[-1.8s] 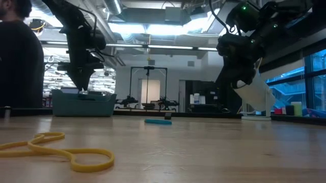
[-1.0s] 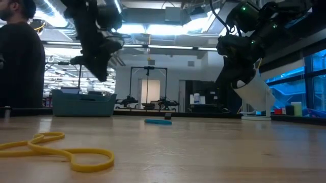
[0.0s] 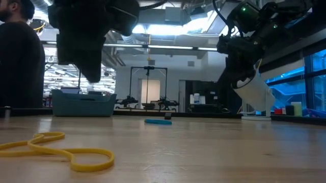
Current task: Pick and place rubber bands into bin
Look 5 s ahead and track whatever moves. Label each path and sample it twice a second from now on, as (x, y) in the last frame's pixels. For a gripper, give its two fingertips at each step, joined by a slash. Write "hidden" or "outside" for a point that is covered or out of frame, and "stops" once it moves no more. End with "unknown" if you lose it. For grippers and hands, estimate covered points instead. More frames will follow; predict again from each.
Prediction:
yellow rubber band: (55, 151) (55, 151) (52, 149) (70, 136) (101, 101) (91, 84) (83, 91) (83, 100) stops
robot's left gripper: (94, 80)/(94, 79) (71, 95)/(67, 93) (50, 133)/(44, 134) (64, 114)/(64, 114) (108, 48)/(108, 48) (89, 54)/(89, 54) (76, 75)/(76, 75) (81, 97)/(82, 97) (81, 90)/(86, 91) (91, 79)/(95, 79) (94, 73)/(97, 72)
robot's right gripper: (216, 88)/(216, 88) (219, 91)/(219, 91) (219, 91)/(219, 91) (219, 91)/(219, 91) (219, 91)/(219, 91) (218, 90)/(218, 90) (206, 79)/(206, 79) (205, 78)/(205, 78) (204, 77)/(205, 77) (193, 70)/(194, 70) (166, 88)/(172, 89)

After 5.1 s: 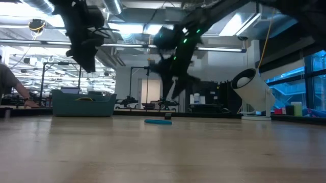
small black rubber band: (168, 116) (170, 116) (176, 95) (185, 47) (194, 13) (196, 8) (196, 9) (195, 9) (194, 9) (194, 9) (169, 52)
robot's left gripper: (91, 73)/(95, 72) (82, 73)/(87, 71) (108, 64)/(112, 60) (144, 52)/(147, 47) (189, 40)/(193, 32) (209, 21)/(214, 9) (209, 16)/(214, 4) (210, 13)/(215, 1) (210, 13)/(213, 7) (211, 14)/(211, 14) (183, 52)/(184, 51)
robot's right gripper: (165, 95)/(172, 97) (164, 119)/(174, 120) (174, 100)/(174, 100) (186, 54)/(187, 54) (193, 17)/(193, 18) (198, 4)/(198, 4) (198, 3)/(198, 3) (198, 6)/(198, 7) (198, 6)/(198, 6) (197, 9)/(197, 13) (205, 48)/(209, 57)

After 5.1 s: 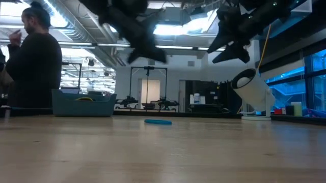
small black rubber band: (165, 61) (140, 72) (116, 83) (92, 94) hidden hidden hidden hidden hidden hidden hidden
blue rubber band: (158, 122) (158, 122) (158, 122) (158, 122) (158, 122) (158, 122) (158, 122) (158, 122) (158, 122) (159, 122) (166, 99)
robot's left gripper: (168, 59)/(168, 59) (101, 81)/(101, 81) (93, 99)/(95, 99) (93, 92)/(97, 91) (99, 72)/(102, 71) (109, 61)/(113, 59) (109, 59)/(114, 58) (109, 59)/(113, 58) (110, 59)/(114, 57) (110, 58)/(115, 57) (125, 49)/(129, 46)
robot's right gripper: (207, 52)/(212, 62) (201, 68)/(209, 78) (189, 68)/(197, 78) (189, 67)/(197, 78) (189, 65)/(195, 73) (184, 71)/(188, 75) (182, 106)/(186, 107) (165, 100)/(169, 101) (161, 115)/(165, 116) (166, 131)/(166, 131) (162, 85)/(162, 85)

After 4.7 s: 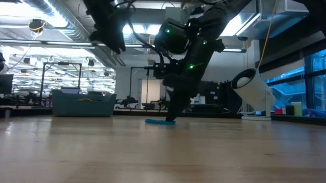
blue rubber band: (160, 122) (170, 83) (180, 44) (166, 49) (151, 54) (101, 85) (93, 98) (91, 101) stops
robot's left gripper: (118, 55)/(123, 52) (135, 42)/(140, 37) (173, 35)/(179, 28) (177, 41)/(178, 39) (156, 50)/(156, 50) (105, 81)/(105, 81) (91, 93)/(94, 92) (102, 70)/(106, 67) (122, 55)/(122, 55) (106, 45)/(106, 45) (87, 33)/(87, 33)
robot's right gripper: (167, 124)/(168, 124) (169, 59)/(169, 59) (179, 37)/(179, 37) (179, 37)/(179, 37) (179, 38)/(180, 41) (173, 55)/(177, 59) (171, 61)/(176, 64) (173, 62)/(177, 65) (194, 71)/(194, 71) (214, 67)/(214, 67) (215, 61)/(215, 62)

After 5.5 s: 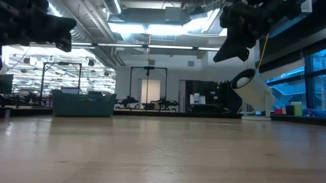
robot's right gripper: (214, 61)/(214, 61) (218, 63)/(218, 63) (245, 52)/(245, 52) (261, 40)/(261, 40) (262, 43)/(262, 43) (261, 44)/(259, 45) stops

